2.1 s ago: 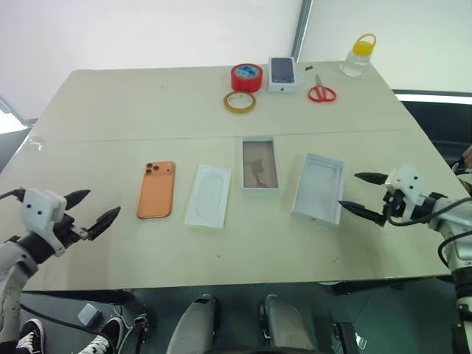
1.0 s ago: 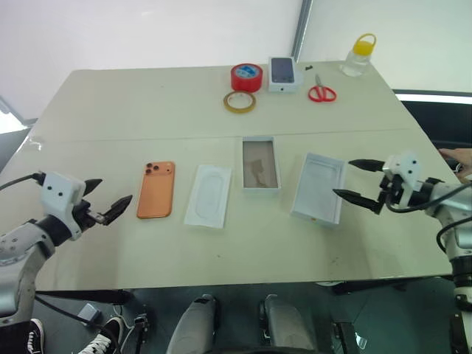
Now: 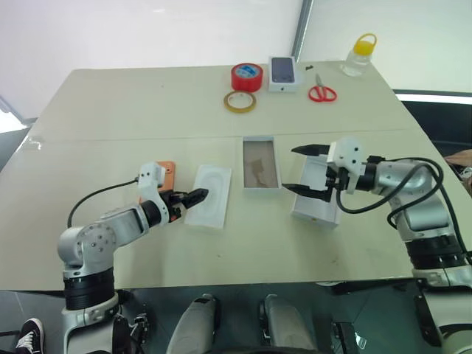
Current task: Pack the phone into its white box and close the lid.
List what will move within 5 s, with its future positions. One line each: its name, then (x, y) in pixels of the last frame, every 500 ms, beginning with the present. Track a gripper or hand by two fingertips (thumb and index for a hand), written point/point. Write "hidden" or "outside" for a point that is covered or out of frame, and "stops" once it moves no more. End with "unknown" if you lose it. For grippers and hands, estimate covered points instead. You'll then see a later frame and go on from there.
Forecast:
white insert tray: (209, 195) (212, 196) (215, 196) (213, 189) (201, 174) (203, 165) (212, 169) (221, 174) (226, 180) (228, 180) (231, 180)
white box base with brown interior: (261, 165) (261, 165) (261, 165) (261, 165) (261, 166) (254, 172) (247, 176) (239, 180) (233, 184) stops
left gripper: (204, 196)/(209, 191) (206, 196)/(211, 190) (207, 198)/(212, 192) (200, 192)/(203, 187) (187, 178)/(189, 173) (189, 168)/(191, 163) (198, 172)/(200, 167) (207, 177)/(209, 171) (215, 180)/(218, 173) (189, 176)/(199, 176) (164, 172)/(180, 178)
right gripper: (291, 150)/(281, 184) (291, 148)/(280, 183) (291, 147)/(280, 181) (279, 160)/(270, 192) (254, 181)/(250, 206) (245, 195)/(242, 200) (258, 186)/(254, 196) (271, 177)/(266, 192) (279, 169)/(272, 189) (263, 177)/(258, 191) (247, 186)/(244, 194)
human hand: (456, 169)/(444, 159) (452, 153)/(443, 146) (448, 136)/(442, 132) (442, 144)/(436, 137) (441, 146)/(434, 141) stops

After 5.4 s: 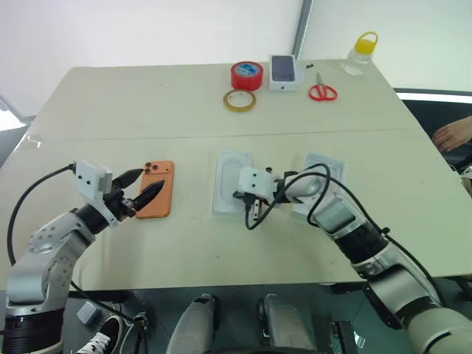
orange phone: (156, 190) (155, 190) (154, 190) (153, 190) (156, 190) (158, 189) (160, 187) (158, 187) (157, 182) (164, 169) (176, 166)
left gripper: (143, 169)/(164, 180) (137, 172)/(153, 177) (129, 178)/(138, 176) (131, 185)/(135, 179) (142, 190)/(147, 184) (151, 193)/(158, 187) (159, 193)/(166, 188) (159, 196)/(164, 192) (159, 193)/(164, 188) (169, 180)/(172, 175) (181, 177)/(184, 172)
right gripper: (235, 192)/(232, 195) (216, 188)/(214, 191) (191, 183)/(189, 185) (177, 185)/(175, 187) (172, 192)/(170, 194) (170, 195)/(168, 198) (171, 195)/(169, 198) (171, 192)/(168, 195) (177, 179)/(175, 186) (214, 190)/(211, 212) (219, 204)/(217, 223)
human hand: (440, 149)/(433, 143) (442, 154)/(434, 147) (445, 161)/(437, 151) (447, 164)/(440, 155) (447, 163)/(441, 156) (448, 164)/(441, 158) (450, 169)/(440, 159) (443, 163)/(435, 154) stops

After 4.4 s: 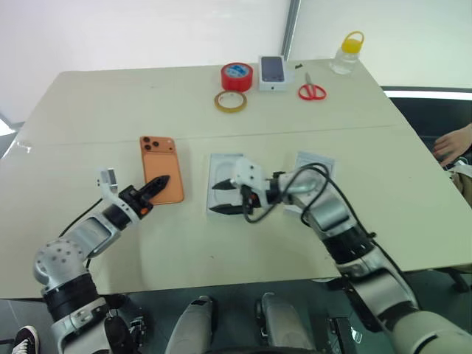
orange phone: (162, 170) (176, 167) (179, 165) (187, 167) (197, 173) (204, 181) (206, 185) (207, 185) (213, 185) (240, 179) (269, 178)
white insert tray: (226, 182) (228, 182) (216, 184) (209, 185) (206, 185) (205, 185) (206, 185) (207, 185) (213, 185) (240, 180) (269, 179)
white box base with brown interior: (226, 184) (228, 184) (216, 186) (209, 187) (206, 187) (205, 187) (206, 187) (207, 187) (213, 187) (240, 182) (269, 181)
white box lid with orange phone picture: (310, 187) (314, 188) (313, 188) (313, 188) (312, 188) (312, 187) (313, 187) (313, 188) (317, 189) (324, 191) (344, 193)
left gripper: (166, 181)/(170, 176) (180, 178)/(184, 173) (183, 176)/(187, 171) (191, 178)/(194, 173) (199, 185)/(203, 180) (199, 185)/(206, 177) (194, 184)/(201, 176) (157, 175)/(161, 169) (184, 189)/(187, 185) (219, 187)/(221, 182) (249, 187)/(251, 184)
right gripper: (212, 187)/(209, 209) (221, 203)/(220, 224) (210, 209)/(208, 218) (211, 207)/(209, 220) (238, 193)/(236, 211) (247, 185)/(244, 202) (244, 183)/(241, 200) (242, 177)/(240, 183) (236, 186)/(234, 190) (260, 183)/(258, 186) (290, 179)/(288, 182)
human hand: (441, 164)/(433, 154) (442, 164)/(436, 154) (442, 164)/(436, 155) (444, 165)/(437, 155) (449, 161)/(443, 153) (447, 159)/(443, 150) (446, 160)/(442, 150) (447, 161)/(444, 152) (452, 168)/(447, 156) (461, 177)/(455, 162) (463, 168)/(459, 157)

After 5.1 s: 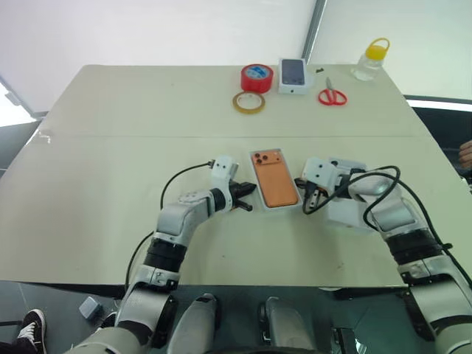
white box lid with orange phone picture: (348, 193) (350, 192) (350, 192) (351, 192) (352, 192) (355, 192) (357, 191) (357, 190) (358, 190) (360, 189) (326, 164)
left gripper: (254, 188)/(257, 185) (257, 187)/(260, 184) (257, 187)/(260, 184) (249, 185)/(252, 181) (236, 181)/(240, 179) (214, 174)/(221, 183) (191, 167)/(203, 187) (181, 164)/(194, 191) (187, 166)/(200, 194) (193, 168)/(206, 196) (193, 164)/(208, 190)
right gripper: (296, 178)/(294, 181) (299, 181)/(297, 184) (299, 184)/(297, 188) (300, 186)/(298, 189) (308, 185)/(305, 189) (324, 184)/(315, 191) (340, 182)/(325, 193) (348, 183)/(330, 199) (341, 186)/(330, 196) (335, 189)/(330, 193) (307, 165)/(303, 166)
human hand: (463, 166)/(459, 156) (453, 164)/(447, 156) (452, 167)/(445, 155) (451, 165)/(443, 154) (450, 164)/(442, 152) (448, 162)/(440, 151) (446, 161)/(438, 150) (445, 161)/(437, 150) (448, 164)/(440, 152) (451, 167)/(444, 153) (450, 167)/(444, 154)

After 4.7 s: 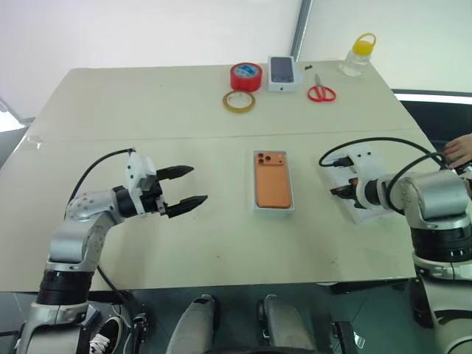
white box lid with orange phone picture: (359, 187) (303, 148) (256, 133) (237, 149) (240, 150) (237, 143) (235, 148) (231, 171) (242, 172) (253, 176) (255, 183)
left gripper: (194, 168)/(208, 195) (192, 161)/(208, 187) (189, 154)/(209, 177) (193, 154)/(207, 165) (199, 159)/(203, 156) (198, 154)/(201, 151) (198, 154)/(201, 151) (200, 163)/(203, 160) (230, 171)/(233, 167) (242, 165)/(245, 161) (234, 173)/(237, 169)
right gripper: (334, 189)/(330, 192) (288, 150)/(285, 148) (249, 134)/(245, 131) (232, 147)/(228, 144) (233, 148)/(230, 145) (230, 145)/(227, 142) (227, 151)/(223, 147) (223, 168)/(220, 164) (240, 163)/(237, 160) (270, 161)/(267, 156) (286, 163)/(283, 160)
human hand: (450, 167)/(444, 153) (450, 167)/(444, 155) (450, 167)/(444, 156) (447, 164)/(441, 153) (443, 157)/(438, 148) stops

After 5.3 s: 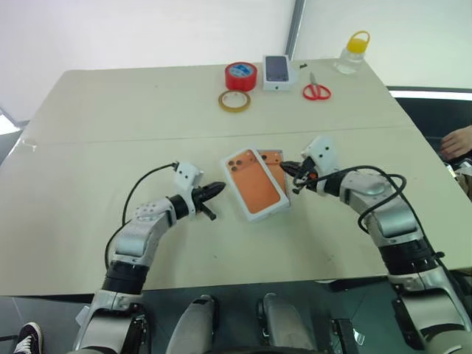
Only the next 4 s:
white box lid with orange phone picture: (255, 184) (260, 184) (266, 178) (275, 176) (278, 178) (277, 179) stops
left gripper: (223, 187)/(226, 184) (235, 190)/(237, 187) (240, 181)/(243, 177) (249, 174)/(252, 171) (252, 177)/(255, 173) (251, 178)/(254, 175) (251, 179)/(254, 176) (253, 181)/(256, 180) (251, 172)/(257, 178)
right gripper: (282, 167)/(280, 164) (280, 173)/(277, 170) (286, 172)/(283, 169) (296, 173)/(294, 170) (298, 176)/(296, 173) (298, 178)/(296, 176) (296, 179)/(293, 178) (293, 184)/(291, 185) (290, 182)/(285, 191)

